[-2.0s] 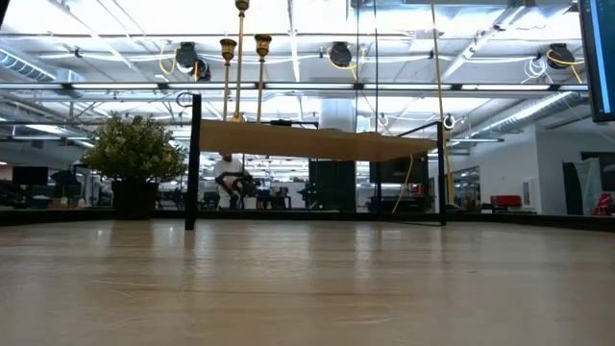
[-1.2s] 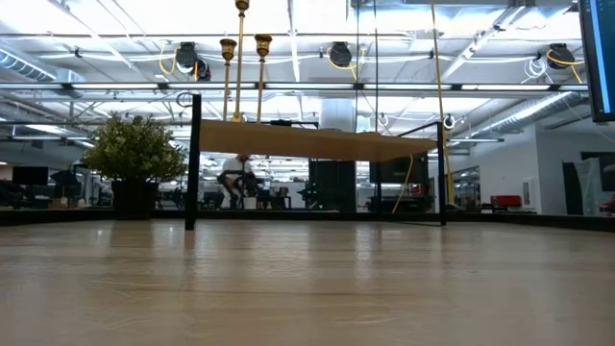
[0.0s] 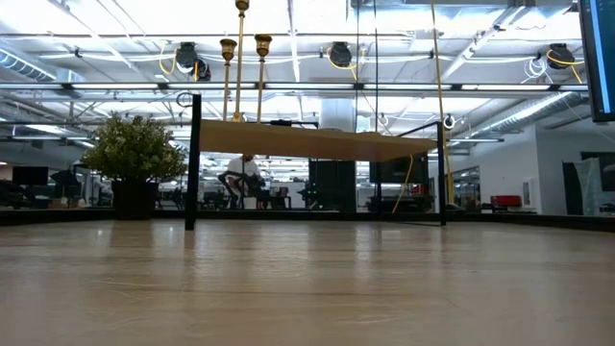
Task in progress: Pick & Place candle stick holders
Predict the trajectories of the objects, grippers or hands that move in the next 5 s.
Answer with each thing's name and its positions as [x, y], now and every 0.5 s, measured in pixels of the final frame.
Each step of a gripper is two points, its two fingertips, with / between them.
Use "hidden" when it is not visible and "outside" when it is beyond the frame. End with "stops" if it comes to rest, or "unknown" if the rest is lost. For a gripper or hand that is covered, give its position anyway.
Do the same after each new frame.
robot's right gripper: outside outside outside outside outside outside outside outside outside outside outside/[489, 36]

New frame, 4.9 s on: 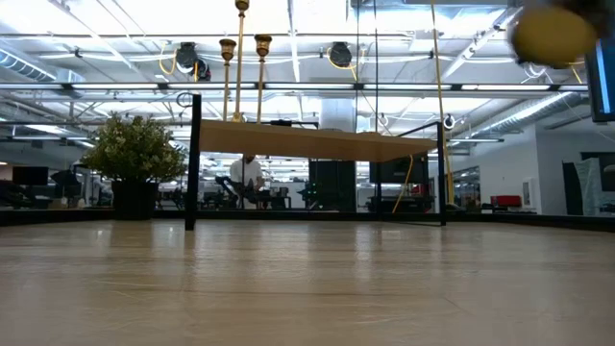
patterned red and gold candle holder: [557, 31] hidden [416, 7] [415, 3] hidden hidden hidden hidden hidden hidden hidden
robot's left gripper: outside [276, 2]/outside [221, 39]/[249, 16] [252, 47]/[282, 38] outside outside outside outside outside outside outside
robot's right gripper: [569, 18]/[526, 65] outside outside/[412, 23] outside outside outside outside outside stops

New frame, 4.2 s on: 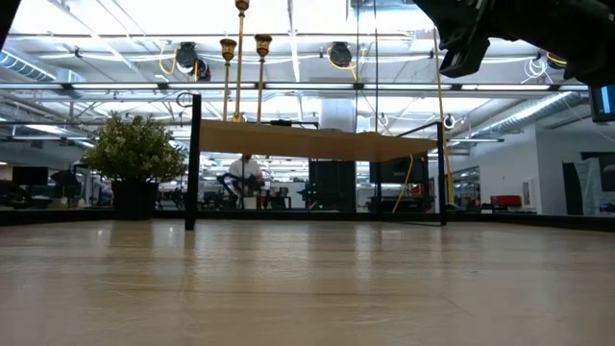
robot's right gripper: outside outside outside outside outside outside outside outside outside outside/[402, 3] outside/[404, 26]

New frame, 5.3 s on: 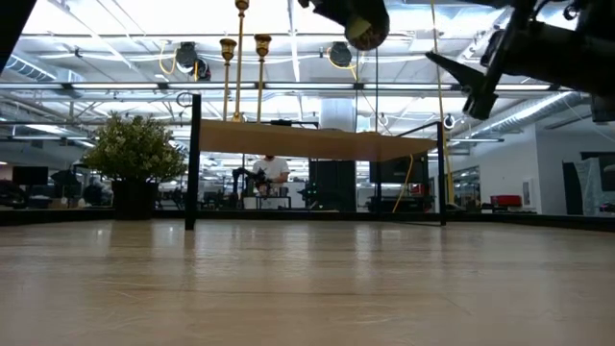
patterned red and gold candle holder: [367, 27] [367, 36] [362, 36] [344, 42] [329, 29] [328, 23] [328, 24] [327, 24] [323, 26] stops
robot's left gripper: [365, 23]/[386, 20] [363, 36]/[385, 31] [359, 36]/[386, 25] [338, 56]/[368, 36] [321, 48]/[357, 15] [318, 46]/[360, 10] [317, 47]/[362, 12] [316, 45]/[358, 12] [317, 45]/[357, 12] [309, 50]/[348, 20] [309, 50]/[347, 18]
robot's right gripper: outside/[425, 48] outside/[438, 48] [456, 0]/[437, 50] [445, 11]/[429, 60] [436, 9]/[421, 60] [422, 3]/[408, 54] [389, 20]/[385, 64] [394, 17]/[389, 68] [377, 20]/[373, 70] [358, 11]/[355, 63] [360, 4]/[351, 56]

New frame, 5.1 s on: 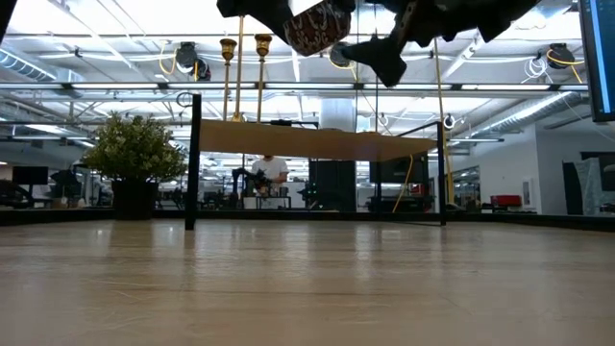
patterned red and gold candle holder: [318, 27] [324, 18] [336, 16] [346, 12] [355, 8] [364, 4] hidden hidden hidden hidden hidden
robot's left gripper: [309, 50]/[347, 18] [314, 44]/[354, 3] [329, 42]/outside [343, 34]/outside [354, 25]/outside [360, 17]/outside [367, 2]/outside outside outside outside outside
robot's right gripper: [363, 4]/[350, 52] [375, 54]/[350, 53] [376, 56]/[351, 36] [377, 38]/[352, 6] [383, 29]/outside [379, 19]/outside [386, 4]/outside outside outside outside outside

